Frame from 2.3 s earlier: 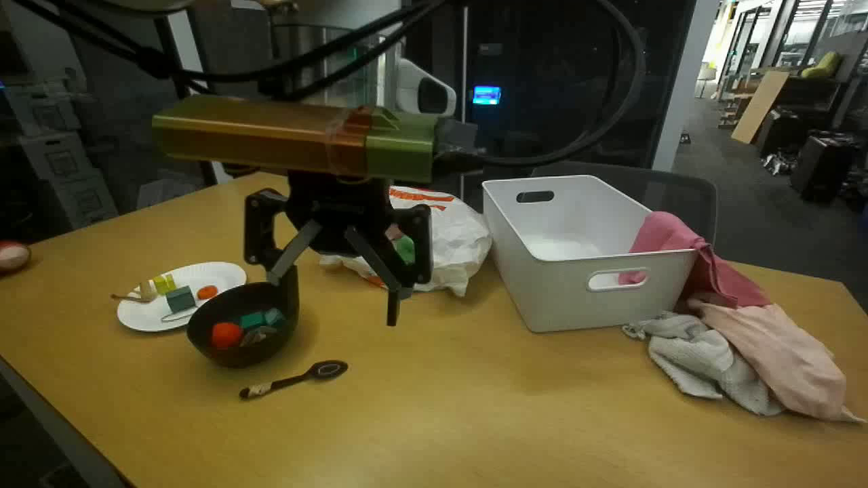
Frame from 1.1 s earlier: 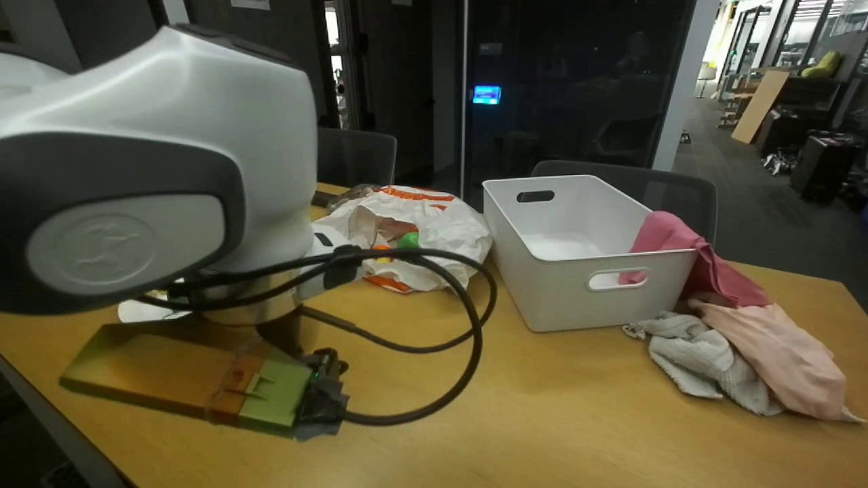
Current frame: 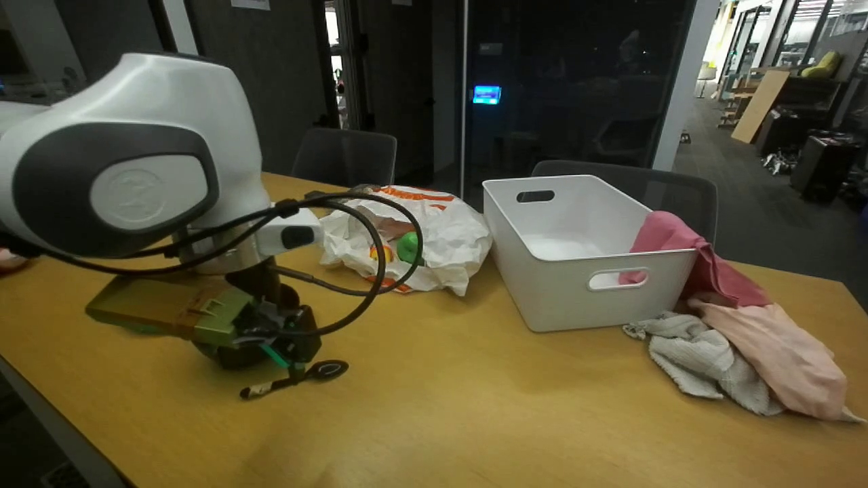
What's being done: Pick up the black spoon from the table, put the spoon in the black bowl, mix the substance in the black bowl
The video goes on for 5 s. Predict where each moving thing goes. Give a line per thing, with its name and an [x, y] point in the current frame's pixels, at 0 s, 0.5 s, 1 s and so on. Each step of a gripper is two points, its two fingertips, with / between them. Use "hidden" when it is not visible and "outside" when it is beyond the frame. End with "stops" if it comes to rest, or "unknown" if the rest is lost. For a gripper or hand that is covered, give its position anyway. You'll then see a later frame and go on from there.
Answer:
black spoon: [296, 378] [296, 378] [296, 378] [294, 375] [289, 372] [280, 353] [270, 324] [258, 303] [237, 314] [235, 318] [236, 321]
black bowl: [243, 324] [243, 324] [243, 324] [241, 323] [232, 321] [226, 320] stops
gripper: [299, 381]/[236, 369] [288, 394]/[229, 384] [292, 390]/[241, 380] [294, 391]/[257, 382] [283, 382]/[273, 380] [286, 387]/[278, 387] [284, 356]/[276, 359] [260, 301]/[254, 307] [236, 299]/[232, 308] [191, 309]/[188, 320] [181, 290]/[179, 300]

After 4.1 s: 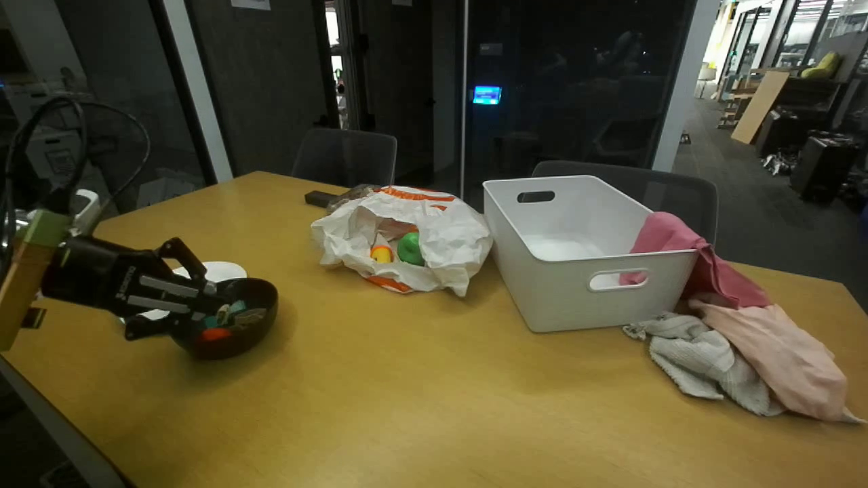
gripper: [232, 301]/[228, 310] [186, 309]/[183, 320] [183, 287]/[182, 297] [213, 297]/[212, 306] [233, 307]/[229, 335] [215, 303]/[197, 363] [164, 309]/[123, 372] [147, 326]/[89, 390] [145, 305]/[87, 363] [179, 281]/[120, 326] [215, 288]/[156, 328]

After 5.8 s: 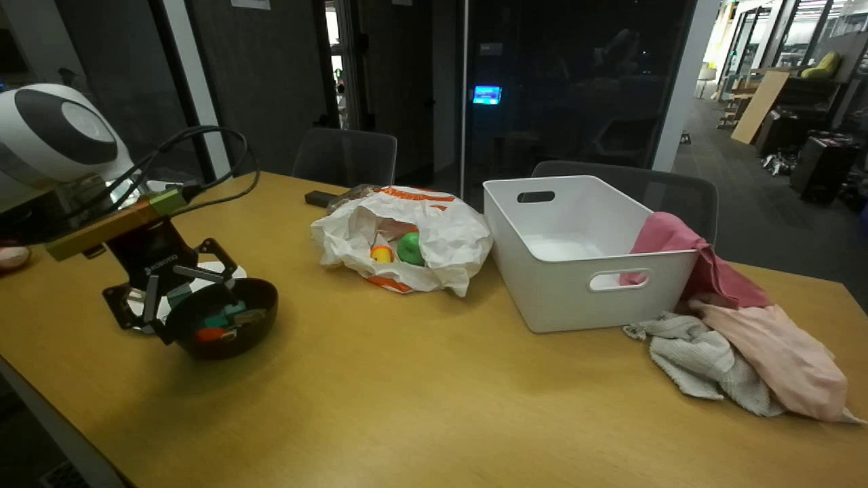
black spoon: [236, 323] [236, 323] [236, 323] [236, 323] [236, 323] [235, 322] [236, 315] [234, 307] [228, 298] [221, 288] [229, 280]
gripper: [236, 305]/[176, 340] [250, 310]/[191, 344] [259, 320]/[201, 353] [259, 324]/[200, 357] [251, 335]/[216, 355] [241, 341]/[229, 348] [246, 320]/[235, 328] [239, 289]/[232, 299] [242, 292]/[234, 302] [218, 283]/[210, 291] [241, 251]/[235, 259]

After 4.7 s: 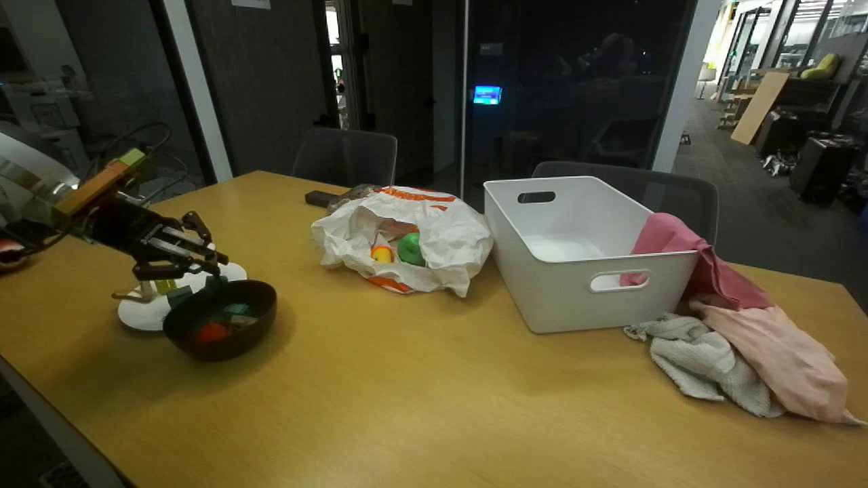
black spoon: [218, 283] [239, 278] [237, 293] [226, 312] [234, 308] [246, 298] [243, 298] [222, 313] [229, 309] [248, 294] [242, 297]
black bowl: [220, 320] [220, 320] [220, 320] [220, 320] [219, 321] [217, 322] [213, 326] [200, 332] [200, 329] [209, 323] [213, 322]
red toy fruit: [212, 335] [208, 338] [210, 339] [207, 338] [217, 324] [231, 307] [221, 320] [234, 323] [231, 320] [233, 313] [231, 311]
teal block: [212, 321] [207, 320] [206, 322] [204, 323] [222, 320] [245, 317] [211, 339] [204, 333] [205, 329] [209, 325] [210, 325]
gripper: [227, 261]/[220, 269] [247, 250]/[241, 258] [246, 262]/[238, 270] [237, 299]/[226, 306] [230, 304]/[221, 312] [260, 278]/[254, 285] [260, 274]/[253, 282] [239, 292]/[229, 300] [236, 308]/[226, 315] [267, 273]/[261, 281] [257, 273]/[248, 281]

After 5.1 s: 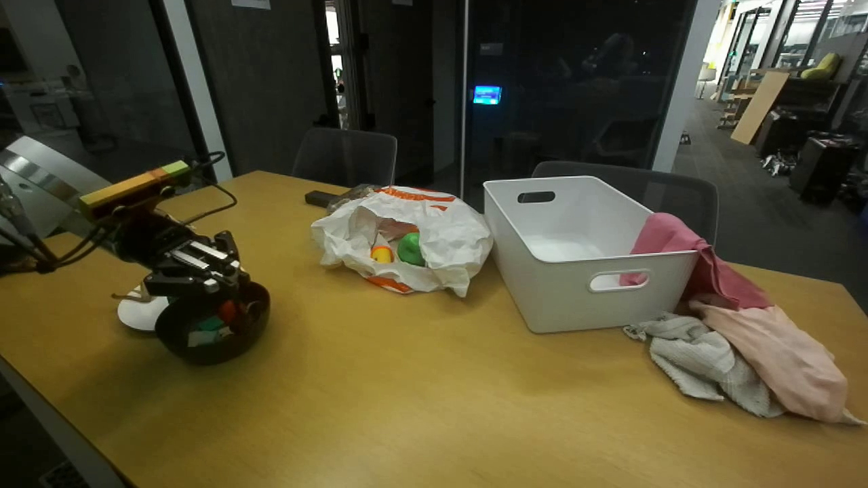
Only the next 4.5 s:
black spoon: [237, 301] [212, 320] [220, 317] [223, 315] [217, 319] [217, 316] [235, 300] [230, 306] [225, 316] [226, 320]
red toy fruit: [231, 312] [233, 312] [243, 310] [245, 311] [241, 313] [241, 315] [240, 319] [220, 333] [228, 329] [228, 329]
teal block: [210, 325] [213, 325] [215, 320] [218, 319] [220, 325] [226, 315] [262, 291] [251, 317] stops
gripper: [249, 280]/[238, 288] [225, 307]/[214, 314] [237, 305]/[228, 312] [253, 286]/[245, 293] [233, 305]/[222, 311] [230, 303]/[221, 310] [256, 279]/[250, 287] [251, 290]/[244, 297] [248, 284]/[234, 299] [242, 247]/[205, 284]

